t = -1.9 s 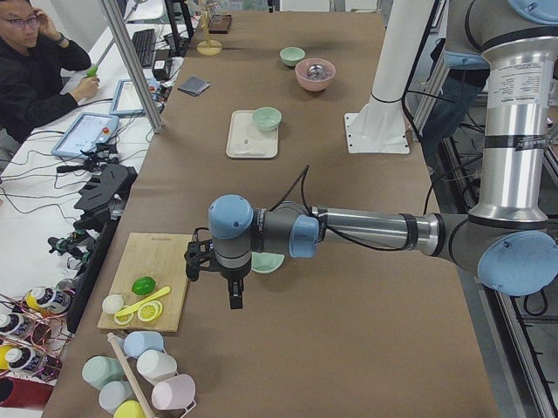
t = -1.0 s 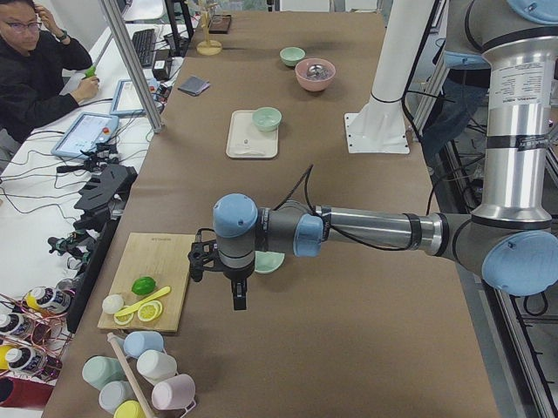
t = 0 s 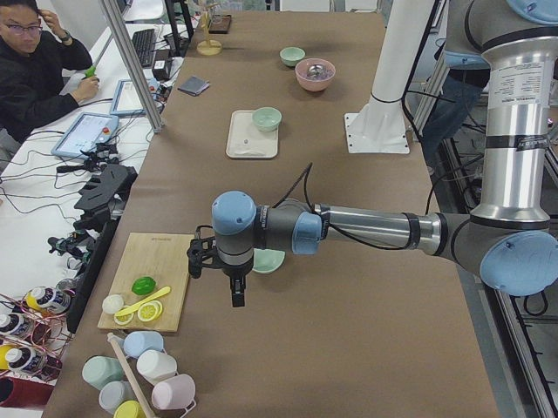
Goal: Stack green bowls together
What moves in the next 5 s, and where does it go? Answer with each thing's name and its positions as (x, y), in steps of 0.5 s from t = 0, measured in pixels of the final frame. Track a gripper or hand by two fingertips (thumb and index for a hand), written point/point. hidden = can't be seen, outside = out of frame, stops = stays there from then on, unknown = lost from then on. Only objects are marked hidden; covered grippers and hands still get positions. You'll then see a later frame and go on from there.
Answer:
robot's left gripper: (239, 302)/(239, 270) (242, 304)/(242, 272) (238, 300)/(238, 269) (237, 299)/(237, 267) (238, 298)/(238, 267) (239, 298)/(239, 267) (236, 296)/(237, 264) (235, 294)/(236, 263) (234, 285)/(236, 253) (229, 257)/(230, 228) (233, 257)/(238, 230)

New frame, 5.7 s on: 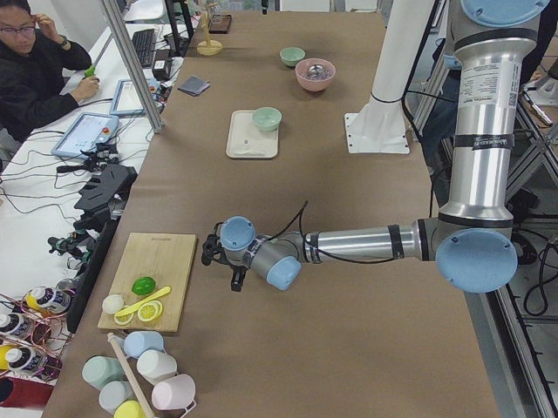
hand on the left: (36, 24)/(31, 17) (36, 22)/(31, 15) (37, 21)/(32, 13) (37, 20)/(33, 12) (38, 20)/(33, 11) (37, 20)/(33, 12) (38, 22)/(35, 14) (42, 25)/(40, 18) (48, 29)/(45, 22) (55, 36)/(53, 30) (65, 53)/(67, 50)
hand on the right: (90, 77)/(99, 79) (90, 77)/(99, 79) (90, 77)/(99, 79) (90, 77)/(99, 79) (90, 77)/(99, 79) (90, 77)/(99, 79) (90, 77)/(99, 79) (90, 77)/(99, 79) (90, 77)/(99, 79) (91, 75)/(99, 77) (94, 67)/(102, 67)
robot's left gripper: (239, 284)/(246, 258) (248, 278)/(255, 253) (254, 275)/(260, 256) (257, 260)/(257, 259) (242, 235)/(243, 234) (226, 190)/(226, 189) (227, 172)/(227, 170) (231, 160)/(231, 159) (239, 141)/(239, 140) (245, 137)/(244, 136) (251, 132)/(251, 131)
robot's right gripper: (265, 16)/(267, 10) (265, 16)/(267, 11) (265, 17)/(266, 11) (263, 19)/(265, 13) (261, 28)/(262, 23) (269, 42)/(269, 35) (286, 43)/(284, 36) (294, 49)/(292, 43) (295, 53)/(293, 47) (293, 53)/(293, 52) (291, 50)/(291, 50)

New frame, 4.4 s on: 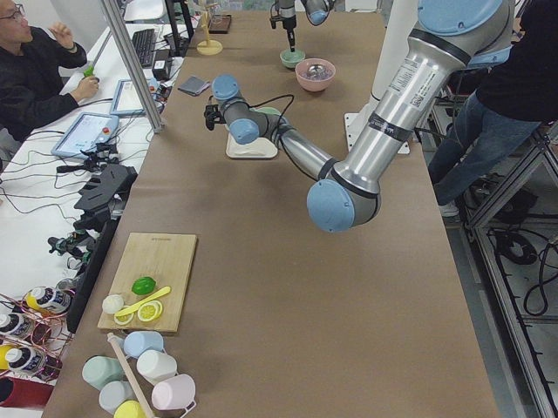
green bowl: (292, 58) (288, 56) (284, 53) (282, 52) (280, 51) (278, 51) (269, 52) (260, 53) (255, 60) (258, 79) (262, 97)
hand on the left: (52, 31)/(49, 25) (63, 48)/(64, 45) (73, 66)/(78, 65) (79, 71)/(86, 72) (83, 73)/(91, 75) (85, 74)/(94, 77) (64, 59)/(68, 60) (42, 45)/(42, 43) (28, 36)/(25, 32) stops
hand on the right: (90, 77)/(99, 79) (93, 70)/(101, 69) (96, 62)/(103, 59) (109, 53)/(117, 50) (123, 44)/(133, 41) (135, 38)/(146, 34) (118, 51)/(128, 51) (100, 64)/(110, 67) (89, 74)/(99, 78) stops
robot's left gripper: (243, 138)/(243, 137) (249, 134)/(249, 133) (261, 126)/(261, 125) (267, 120)/(267, 119) (268, 119)/(268, 118) (264, 120)/(264, 118) (258, 124)/(258, 110) (249, 129)/(249, 110) (237, 143)/(238, 123) (232, 153)/(234, 132) (232, 154)/(234, 133)
robot's right gripper: (293, 53)/(293, 51) (292, 52)/(292, 51) (285, 46)/(285, 46) (281, 45)/(281, 45) (281, 45)/(281, 44) (280, 45)/(280, 44) (276, 43)/(275, 43) (261, 37)/(261, 37) (256, 58)/(256, 57) (260, 83)/(260, 83) (263, 94)/(263, 94)

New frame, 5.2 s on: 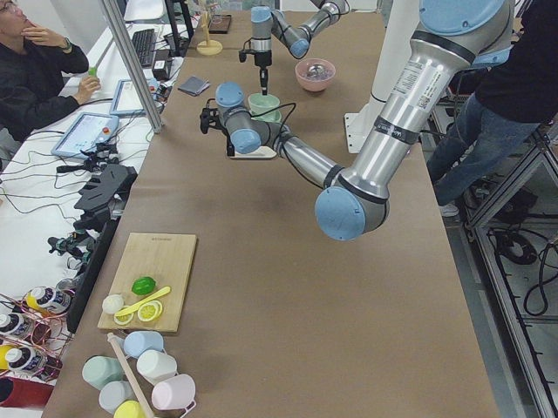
hand on the left: (26, 36)/(22, 30) (28, 33)/(23, 25) (30, 33)/(24, 24) (31, 33)/(26, 25) (33, 34)/(28, 25) (37, 32)/(31, 24) stops
robot's left gripper: (232, 154)/(234, 133) (232, 155)/(234, 134) (232, 154)/(234, 134) (212, 164)/(214, 143) (180, 195)/(188, 173) (173, 243)/(182, 216) (196, 281)/(199, 251) (207, 298)/(210, 267) (221, 310)/(222, 279) stops
robot's right gripper: (265, 96)/(265, 96) (266, 97)/(266, 97) (262, 95)/(263, 91) (248, 72)/(251, 68) (238, 43)/(240, 36) (253, 25)/(253, 16) (264, 15)/(265, 7) (270, 11)/(271, 3) stops

